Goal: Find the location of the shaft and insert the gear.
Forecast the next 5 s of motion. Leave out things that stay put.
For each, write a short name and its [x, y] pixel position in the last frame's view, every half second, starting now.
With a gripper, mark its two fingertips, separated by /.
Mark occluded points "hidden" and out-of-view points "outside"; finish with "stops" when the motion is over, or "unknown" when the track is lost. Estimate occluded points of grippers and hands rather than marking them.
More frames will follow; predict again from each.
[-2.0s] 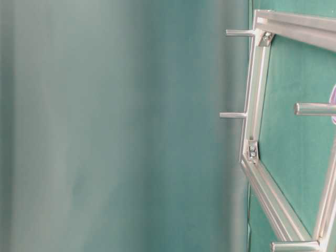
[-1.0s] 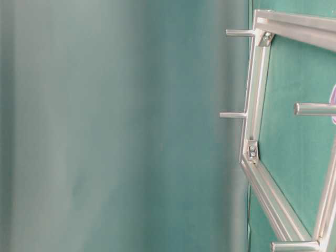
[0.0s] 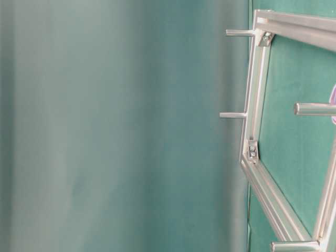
large blue gear: hidden hidden hidden [258, 5] [262, 46] [262, 73] [284, 87] [295, 89] [297, 93] [293, 99] [286, 108]
black robot gripper: outside outside outside outside [258, 41]/[246, 43] [258, 76]/[245, 74] [282, 90]/[265, 87] [297, 91]/[277, 88] [301, 94]/[280, 92] [297, 101]/[277, 98] [288, 111]/[270, 106]

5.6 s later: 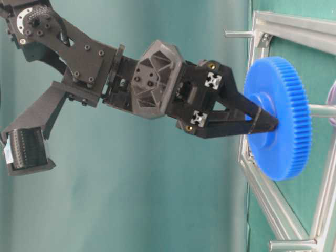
large blue gear: [277, 118] [285, 117] [292, 116] [300, 114] [294, 108] [294, 109] [294, 110] [294, 110] [295, 110] [299, 109] [311, 109]
black robot gripper: [277, 124]/[261, 117] [287, 121]/[268, 115] [297, 119]/[275, 113] [307, 117]/[282, 111] [296, 110]/[276, 106] [295, 111]/[276, 106] [295, 113]/[276, 107] [295, 113]/[276, 108] [295, 114]/[276, 108] [298, 115]/[280, 106] [316, 115]/[296, 105]

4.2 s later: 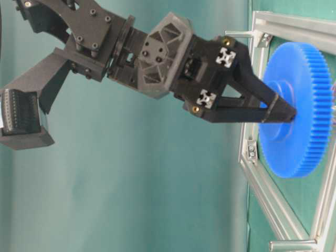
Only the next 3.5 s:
large blue gear: [296, 110] [301, 109] [319, 109] [328, 111] stops
black robot gripper: [295, 114]/[276, 108] [300, 115]/[282, 105] [327, 114]/[305, 104] [335, 117]/[320, 106] [335, 118]/[319, 106] [296, 107]/[283, 98] [257, 96]/[247, 91] [217, 86]/[211, 84]

